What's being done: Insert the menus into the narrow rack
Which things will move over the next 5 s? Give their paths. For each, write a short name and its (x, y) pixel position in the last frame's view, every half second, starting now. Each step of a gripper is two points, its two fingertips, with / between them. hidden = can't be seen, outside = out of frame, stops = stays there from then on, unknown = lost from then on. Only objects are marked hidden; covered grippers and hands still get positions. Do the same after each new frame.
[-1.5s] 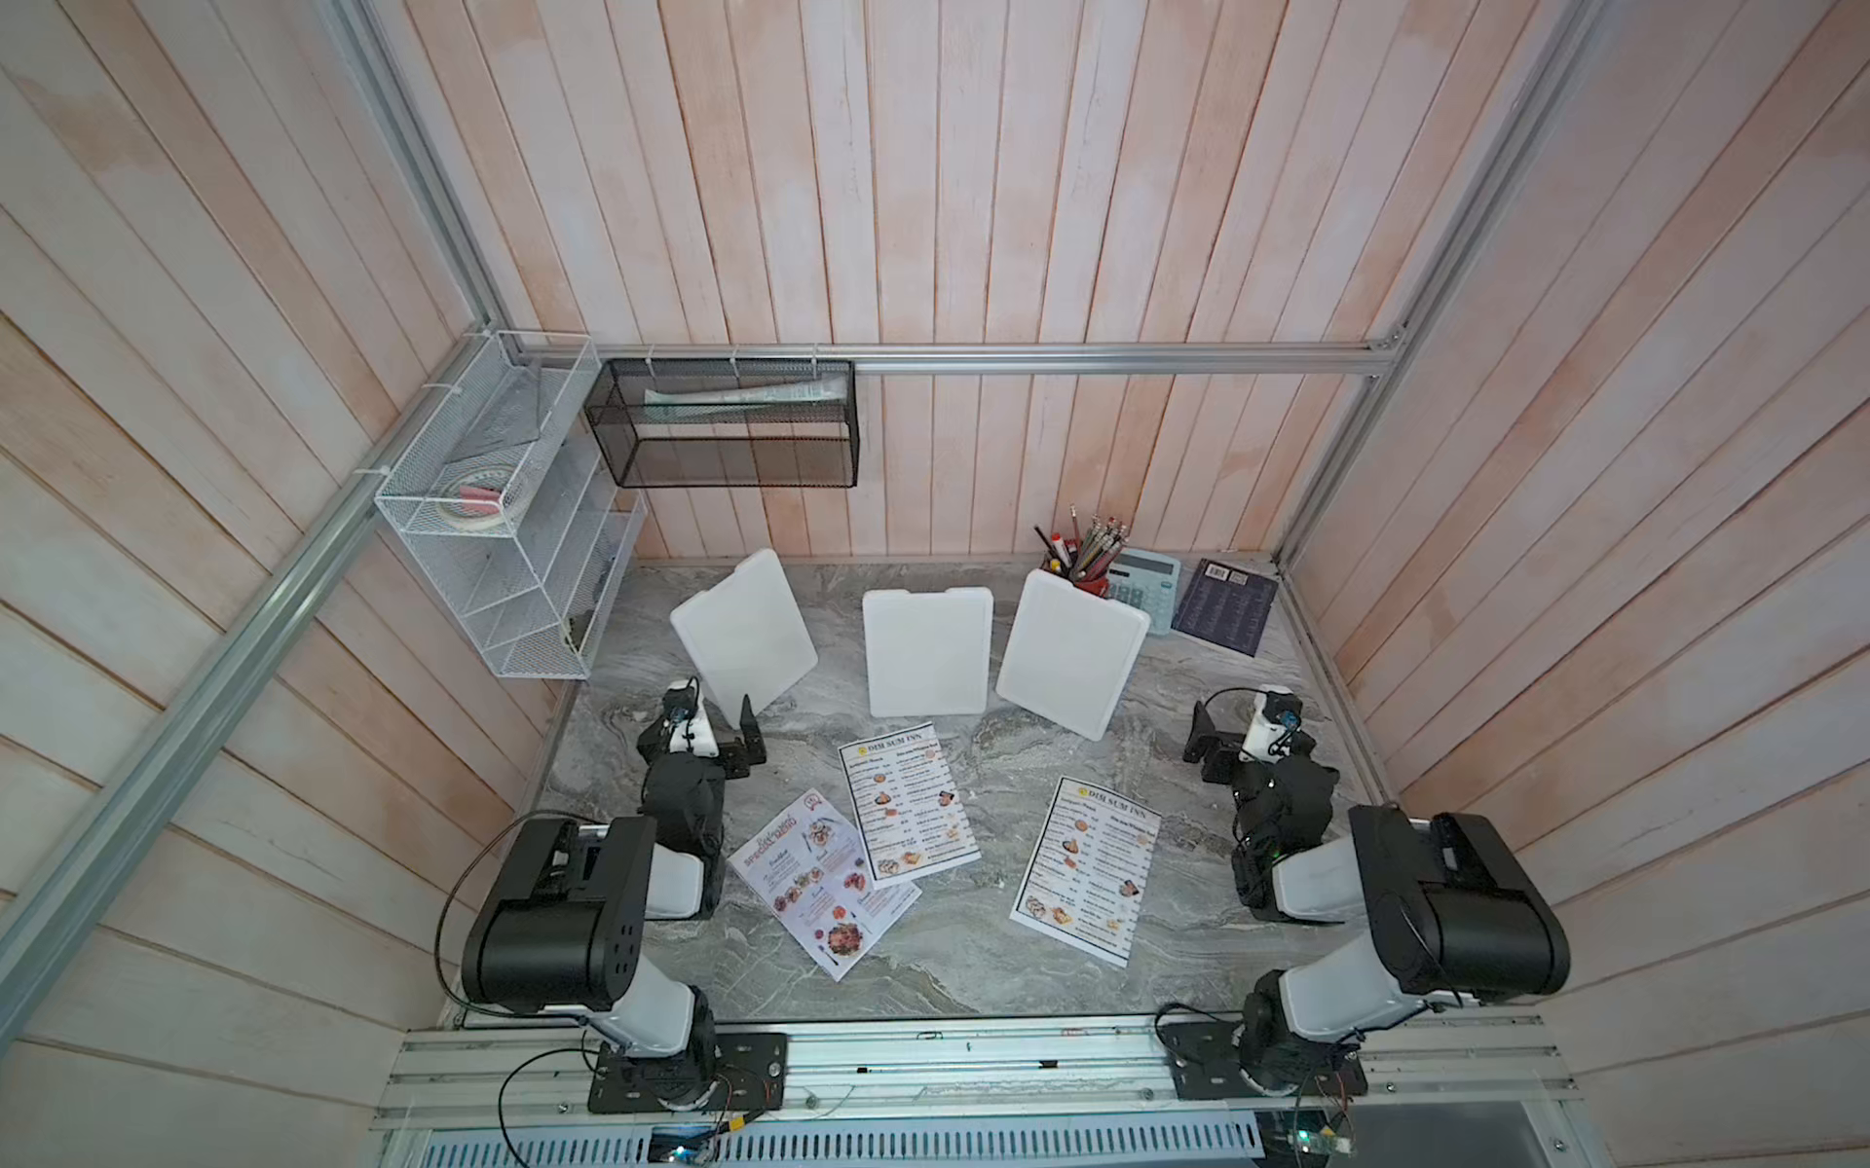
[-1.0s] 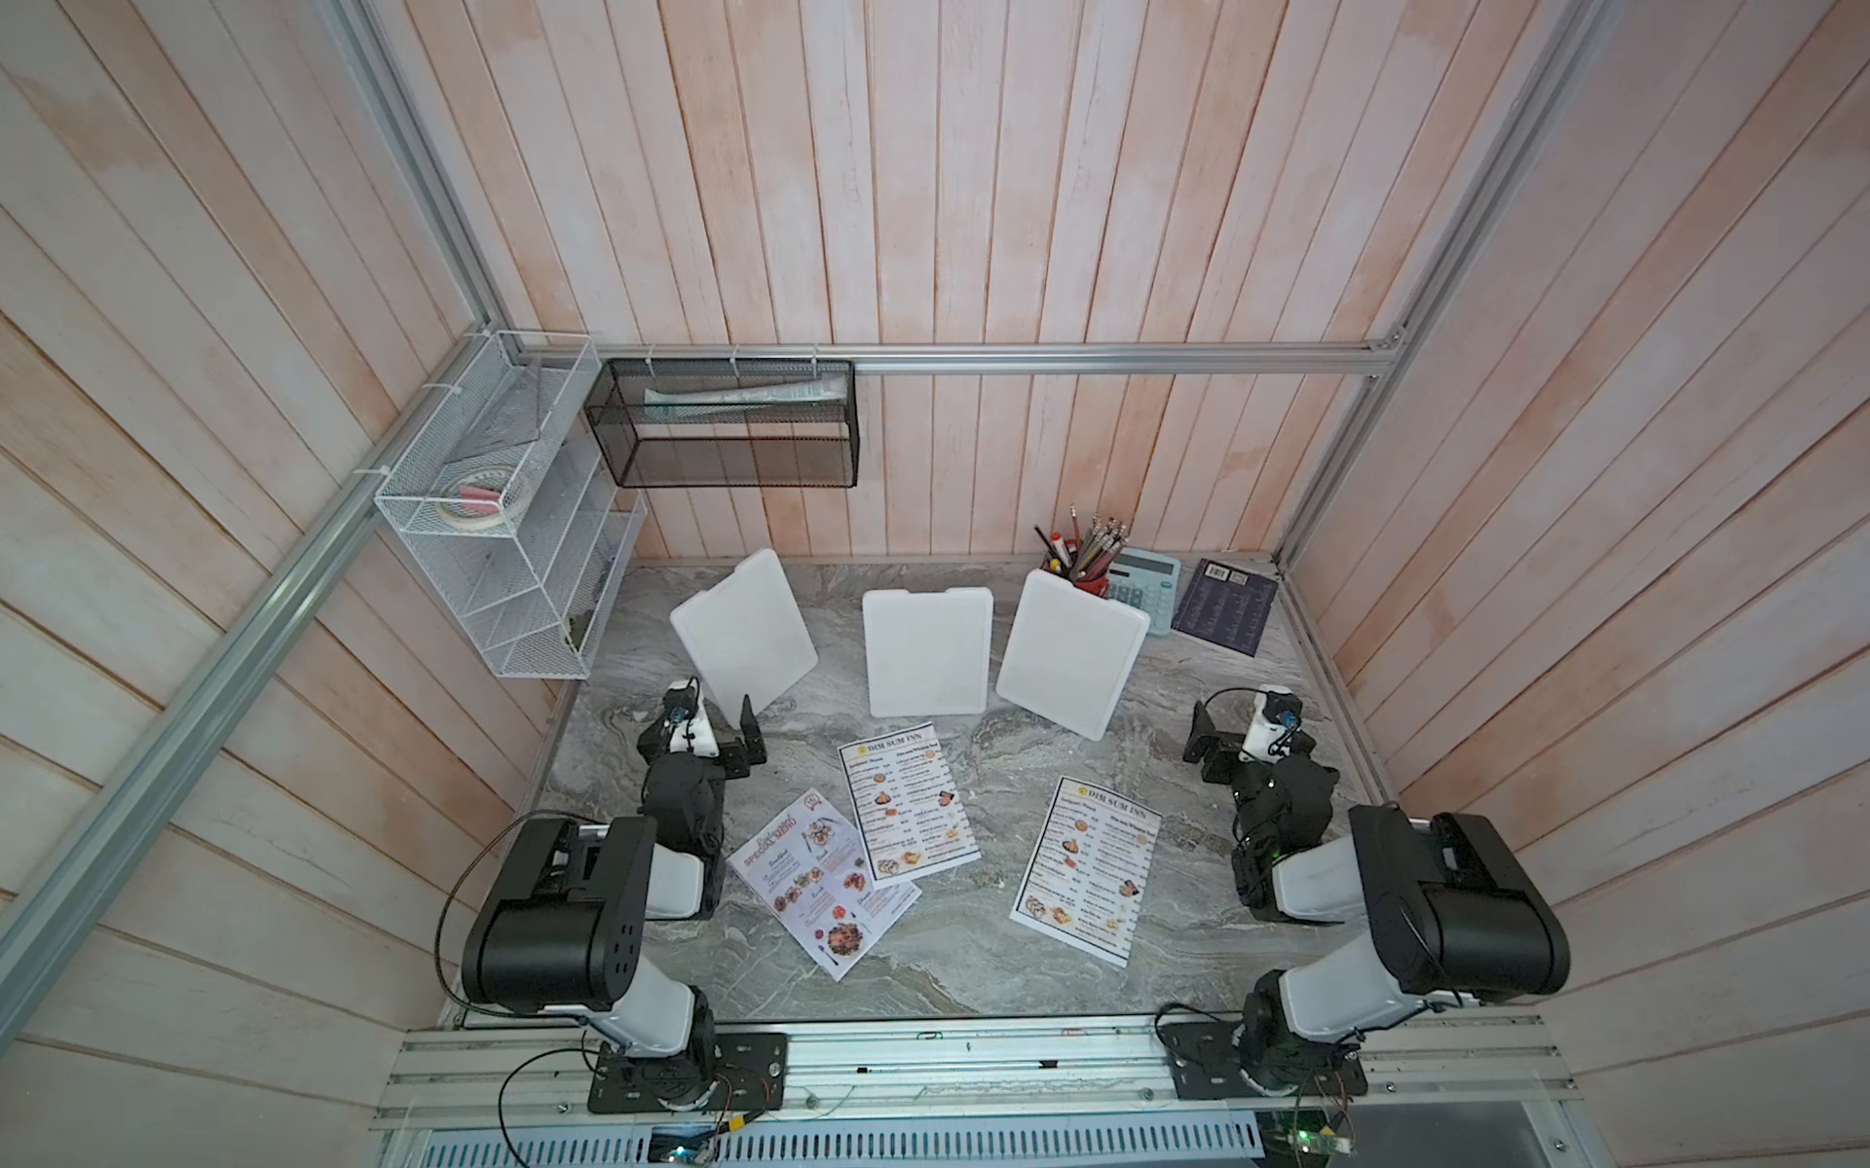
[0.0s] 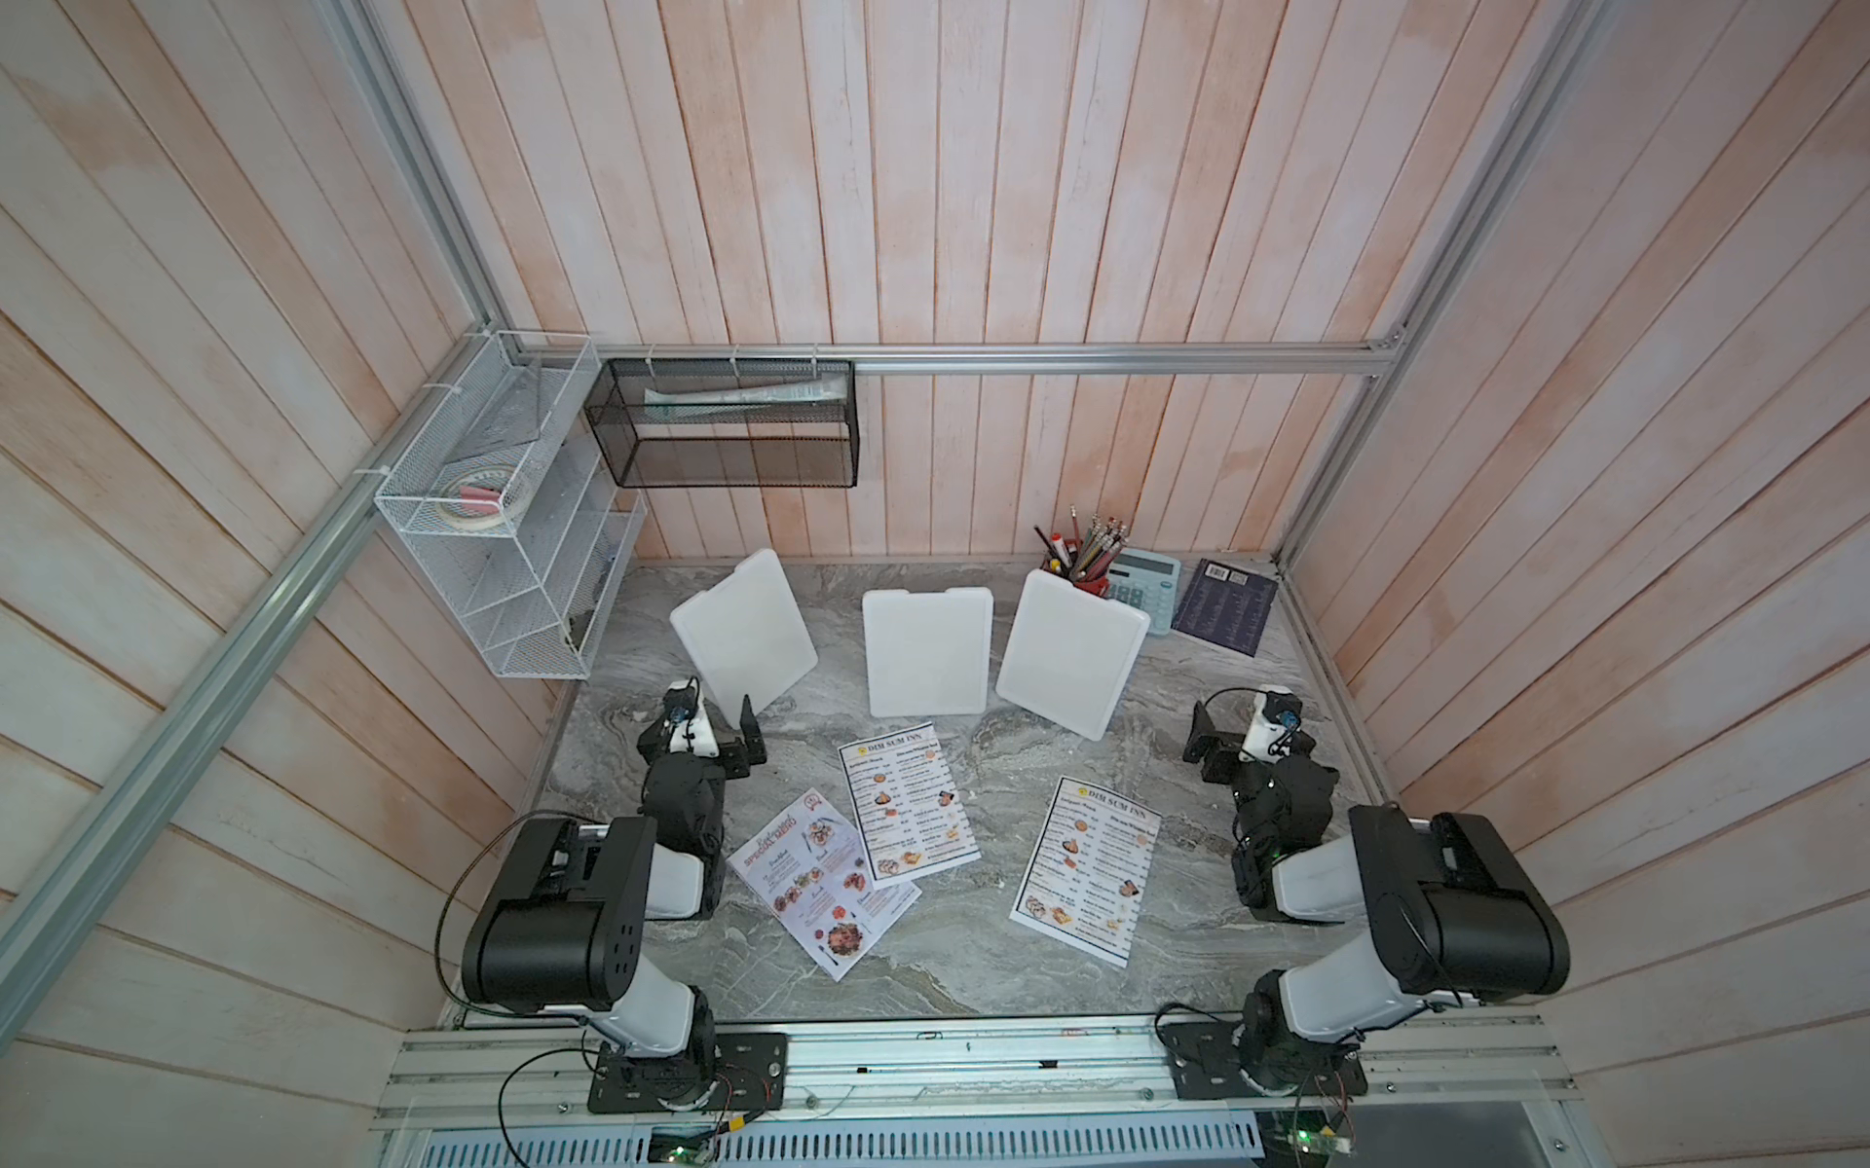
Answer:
robot's left gripper: (674, 709)/(745, 700) (674, 709)/(745, 700) (668, 714)/(741, 703) (655, 671)/(724, 657) (710, 723)/(761, 704) (700, 730)/(752, 718) (680, 748)/(725, 723) (754, 758)/(792, 742) (797, 797)/(835, 773) (837, 787)/(879, 766) (845, 792)/(882, 773)
robot's right gripper: (1199, 705)/(1270, 713) (1199, 705)/(1270, 713) (1199, 705)/(1270, 713) (1199, 705)/(1270, 713) (1199, 705)/(1270, 713) (1221, 653)/(1290, 669) (1211, 694)/(1256, 713) (1035, 749)/(1083, 744) (939, 761)/(977, 752) (920, 775)/(953, 767) (916, 782)/(949, 774)

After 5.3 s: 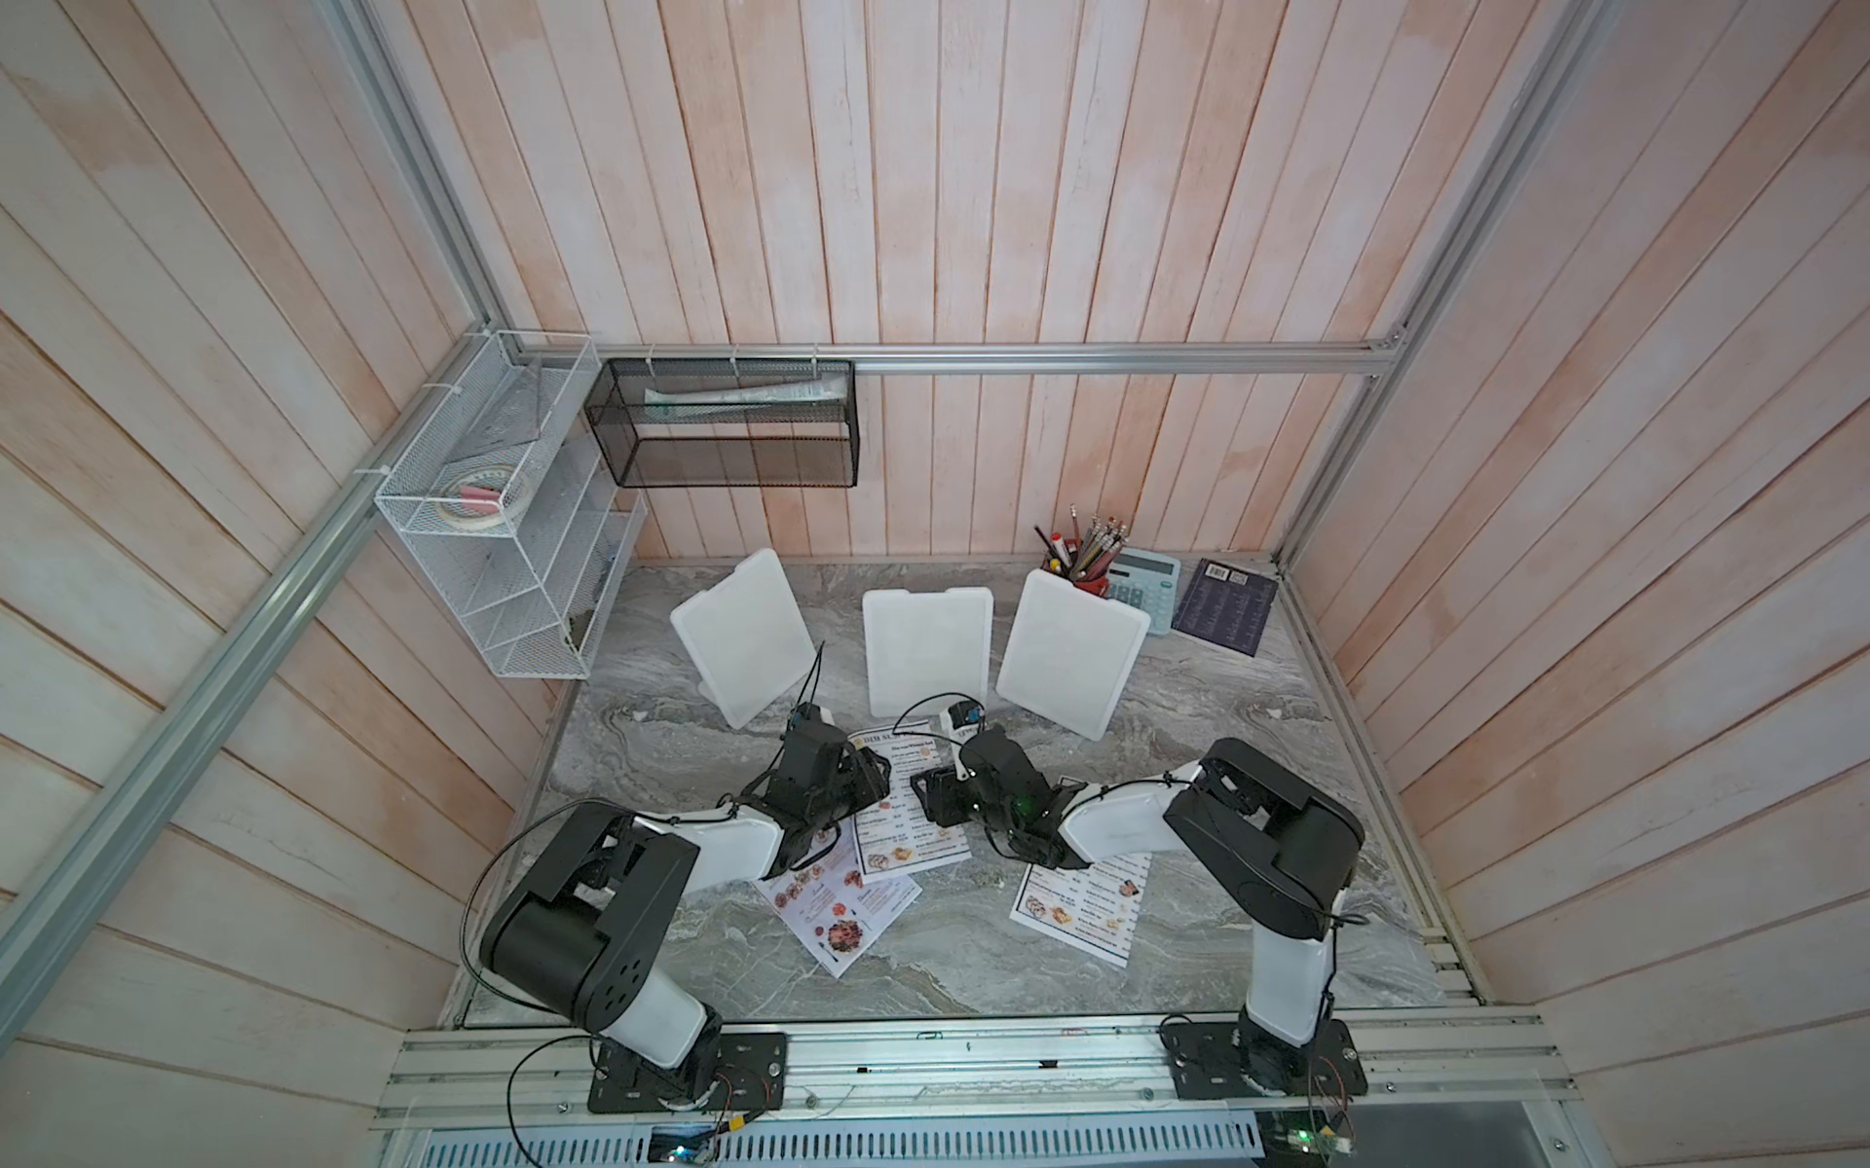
Dim Sum Inn menu: (906, 803) (906, 801) (920, 774) (940, 773) (959, 767) (961, 768) (947, 779) (946, 781) (945, 777) (949, 775) (1005, 727)
robot's left gripper: (857, 783)/(888, 767) (874, 780)/(875, 780) (899, 744)/(899, 744) (925, 752)/(925, 752) (896, 756)/(936, 778) (898, 743)/(931, 778) (916, 748)/(935, 780) (916, 758)/(919, 763) (912, 748)/(912, 748) (909, 746)/(909, 746) (880, 716)/(923, 749)
robot's right gripper: (911, 781)/(943, 773) (913, 785)/(943, 777) (961, 748)/(992, 742) (965, 762)/(979, 751) (980, 756)/(980, 755) (978, 768)/(978, 768) (965, 772)/(965, 772) (974, 757)/(974, 757) (973, 757)/(973, 757) (978, 759)/(978, 759) (1028, 724)/(1029, 724)

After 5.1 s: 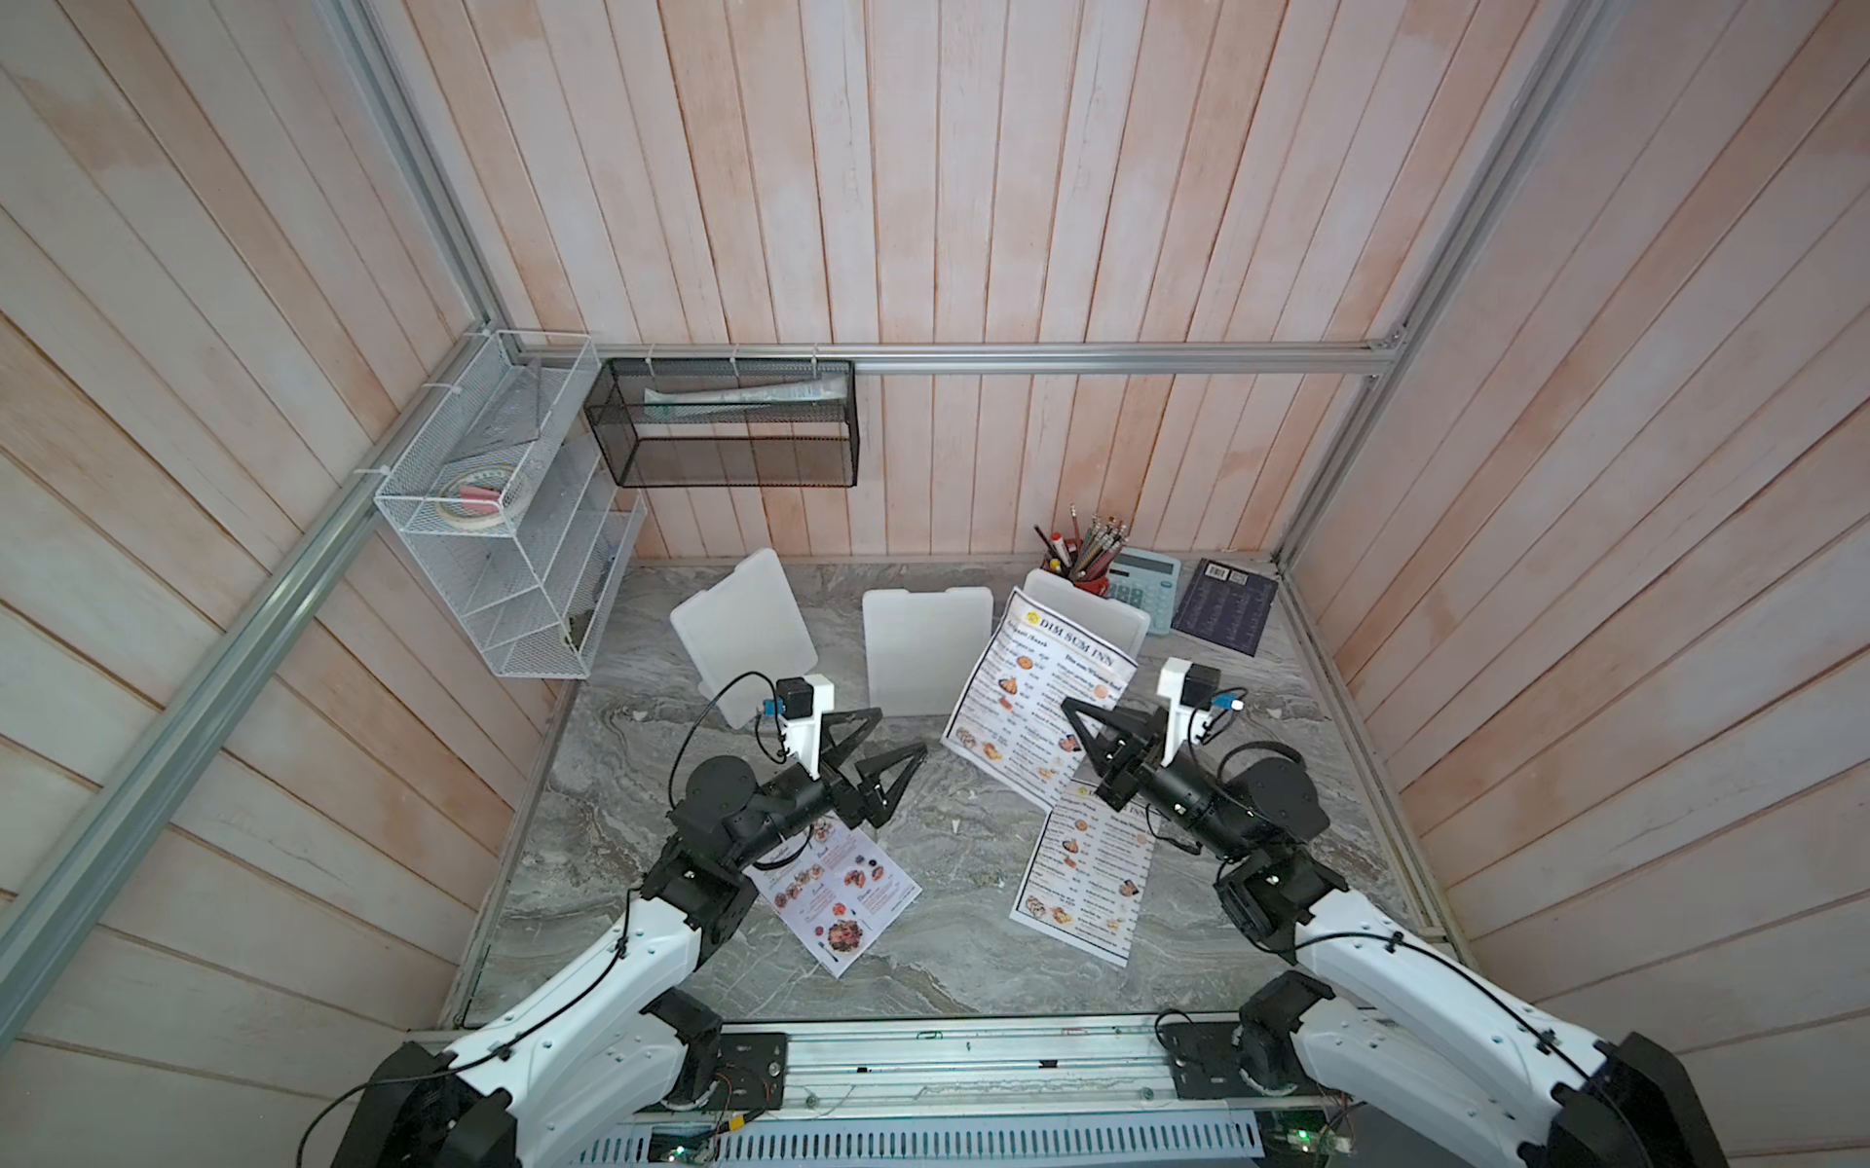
Dim Sum Inn menu: (1037, 701) (1084, 637) (1049, 602) (1058, 620) (1066, 634) (1066, 639) (1072, 642) (1058, 651) (1023, 648) (991, 639) (992, 632)
white narrow rack: (926, 651) (926, 651) (926, 651) (930, 648) (935, 660) (947, 721) stops
robot's left gripper: (881, 713)/(924, 747) (827, 658)/(862, 673) (839, 597)/(863, 612) (876, 606)/(891, 615) (883, 631)/(886, 635) (892, 685)/(894, 688) (906, 696)/(917, 707) (862, 688)/(902, 705) (876, 676)/(907, 715) (902, 683)/(913, 708) (908, 683)/(908, 683)
robot's right gripper: (1065, 701)/(1066, 700) (1102, 640)/(1103, 640) (1074, 606)/(1075, 605) (1087, 627)/(1088, 627) (1093, 632)/(1094, 632) (1094, 640)/(1094, 640) (1101, 649)/(1101, 649) (1097, 653)/(1098, 652) (1039, 650)/(1039, 650) (1023, 641)/(1023, 641) (1029, 635)/(1029, 632)

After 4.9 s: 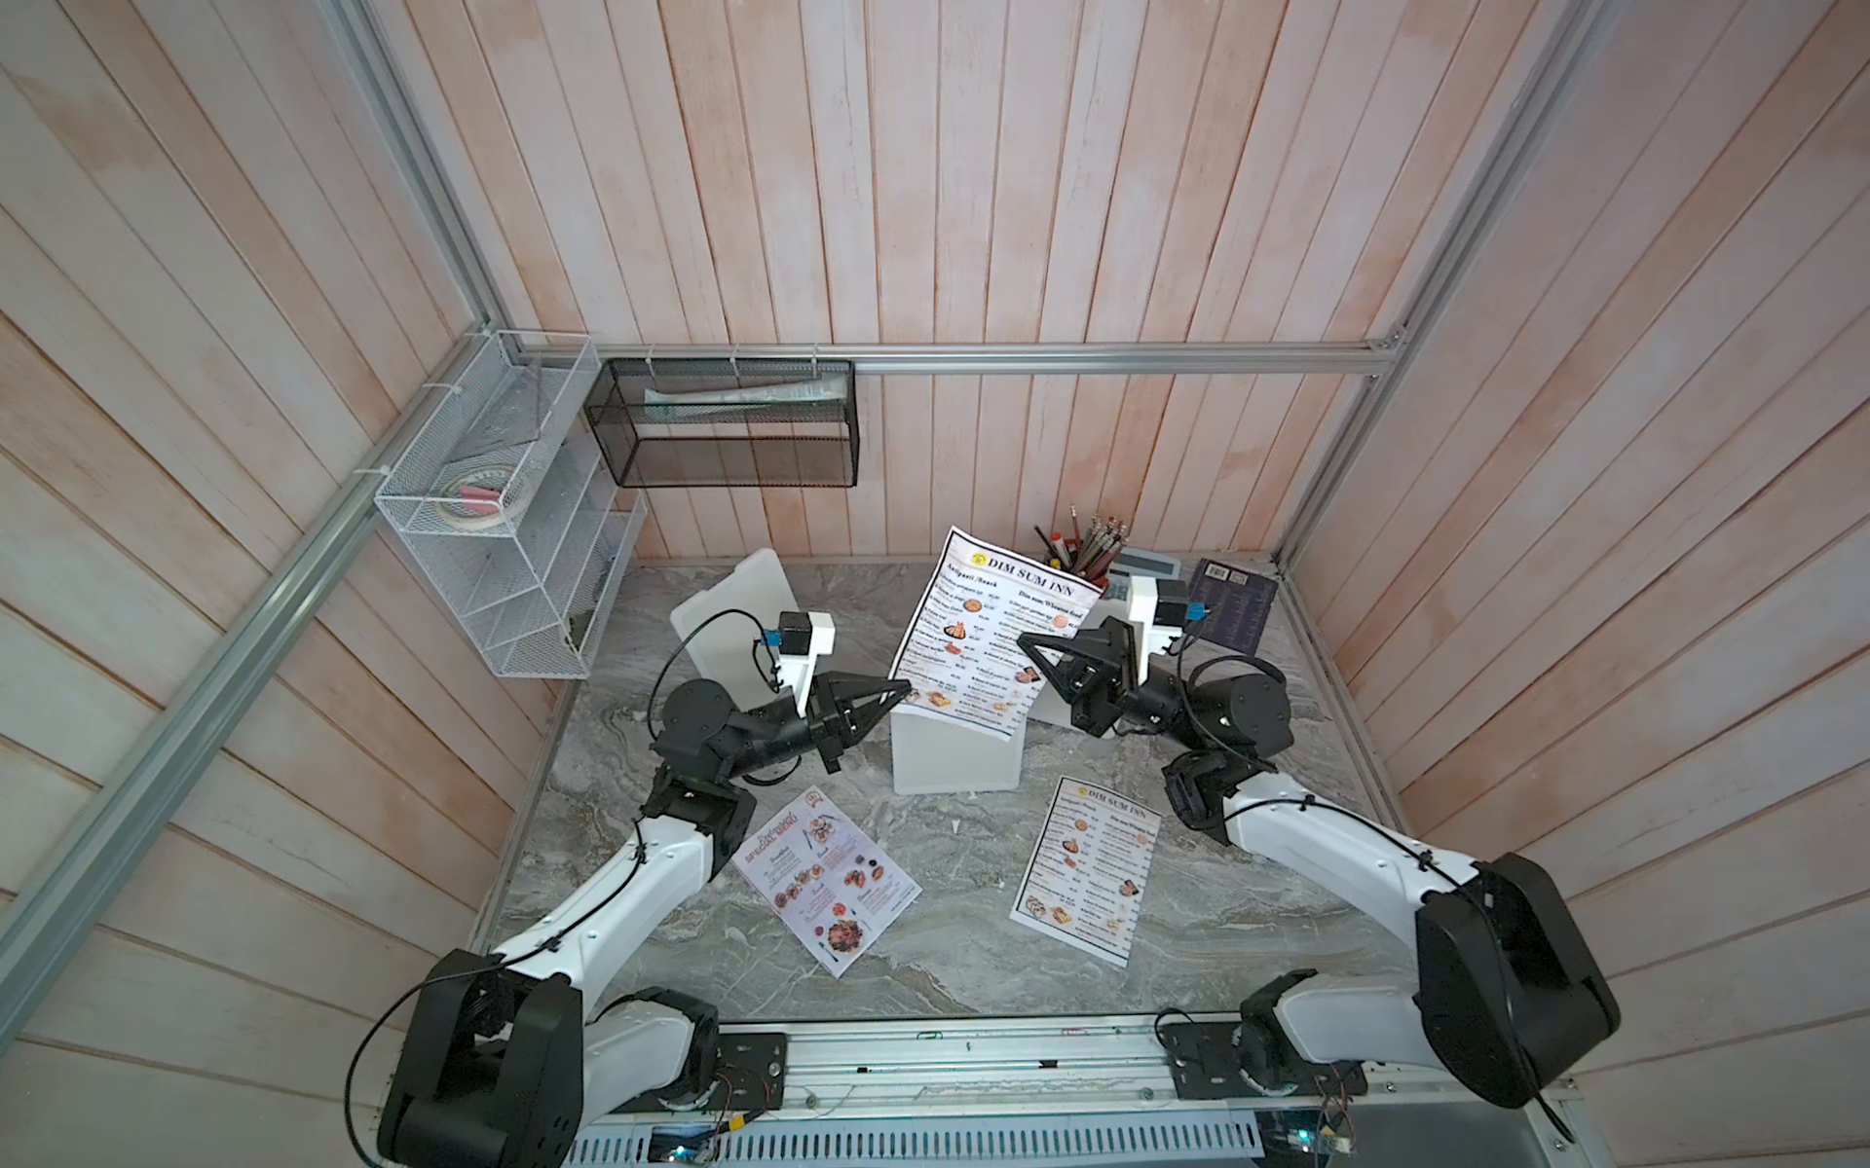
Dim Sum Inn menu: (991, 634) (996, 625) (996, 610) (993, 591) (984, 573) (975, 569) (971, 565) (967, 561) (967, 569) (967, 578) (969, 586)
robot's left gripper: (907, 684)/(907, 684) (908, 675)/(908, 675) (908, 665)/(908, 665) (903, 634)/(906, 637) (887, 619)/(897, 628) stops
robot's right gripper: (1022, 636)/(1022, 635) (1031, 646)/(1032, 639) (1028, 640)/(1028, 640) (1018, 606)/(1019, 605) (1014, 594)/(1014, 593) (1005, 586)/(1005, 585) (1001, 585)/(1001, 584) (1001, 578)/(1001, 577) (998, 587)/(998, 586) (996, 598)/(996, 597) (997, 607)/(997, 606)

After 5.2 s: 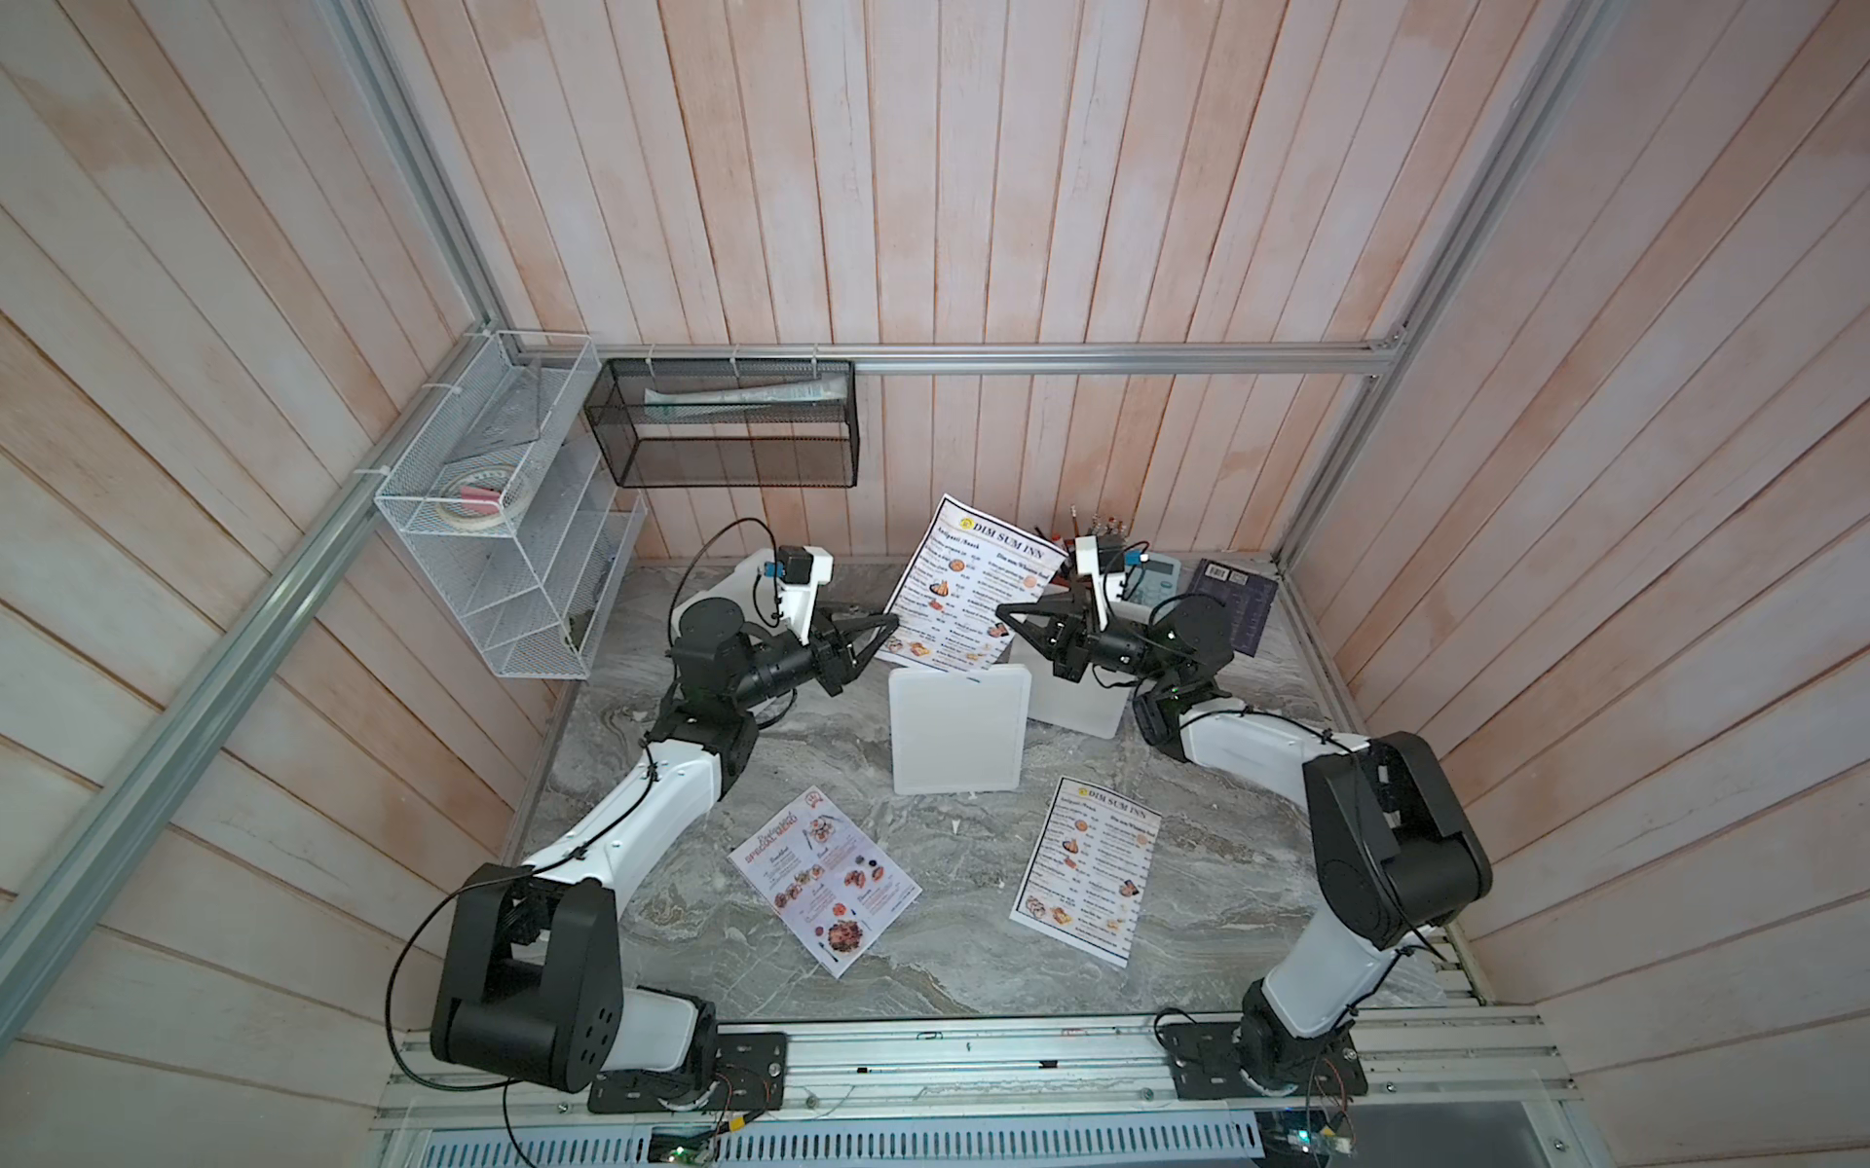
Dim Sum Inn menu: (970, 590) (983, 600) (990, 608) (986, 612) (975, 623) (973, 619) (973, 611) (973, 603) (973, 605) (973, 610) (970, 628)

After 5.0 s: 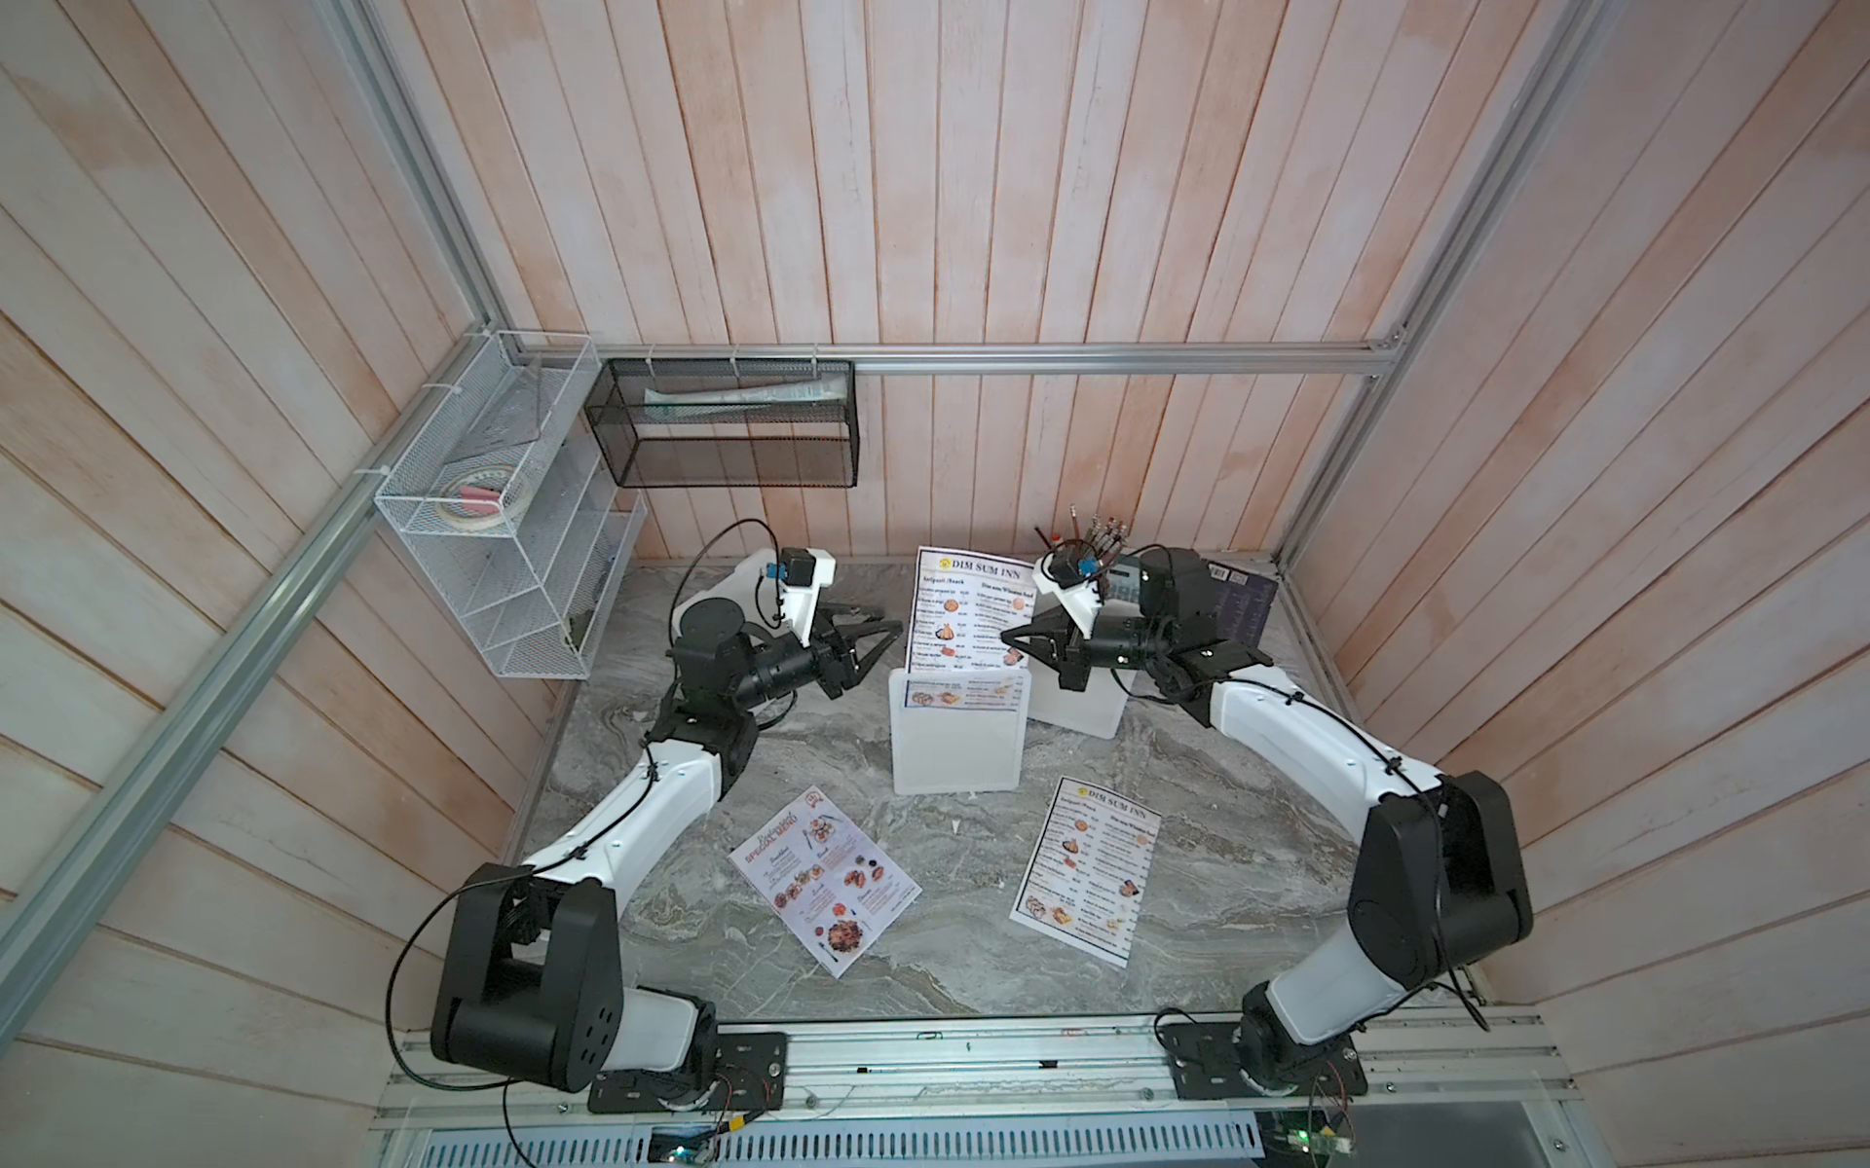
Dim Sum Inn menu: (970, 628) (970, 637) (968, 659) (966, 675) (963, 686) (961, 695) (963, 693) (966, 696) (967, 698) (965, 702) (960, 711)
robot's right gripper: (1002, 635)/(1002, 635) (1020, 609)/(1022, 598) (1018, 614)/(1018, 613) (1019, 627)/(1019, 626) (1019, 610)/(1019, 609) (1011, 637)/(1011, 634) (1008, 625)/(1008, 625) (1007, 650)/(1010, 642) (1015, 641)/(1021, 624) (1003, 646)/(1003, 645) (986, 649)/(986, 648)

